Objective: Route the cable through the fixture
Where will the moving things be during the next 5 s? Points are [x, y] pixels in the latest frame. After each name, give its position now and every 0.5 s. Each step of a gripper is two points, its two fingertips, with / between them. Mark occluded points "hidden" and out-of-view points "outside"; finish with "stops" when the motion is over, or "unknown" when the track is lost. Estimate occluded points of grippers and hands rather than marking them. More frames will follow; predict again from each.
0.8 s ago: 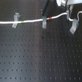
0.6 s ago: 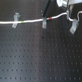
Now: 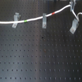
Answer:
white cable with colored bands: [47, 16] [48, 16] [48, 17] [49, 19] [48, 19] [48, 20] [47, 19] [46, 19] [46, 19] [47, 19] [47, 19]
robot gripper: [71, 11]/[73, 10] [74, 12]/[76, 11] [75, 13]/[77, 12] [76, 14]/[77, 13] [74, 16]/[76, 15] [73, 17]/[75, 16] [72, 18]/[74, 17] [71, 19]/[72, 18] [71, 19]/[72, 18] [72, 18]/[74, 18] [72, 19]/[73, 18]

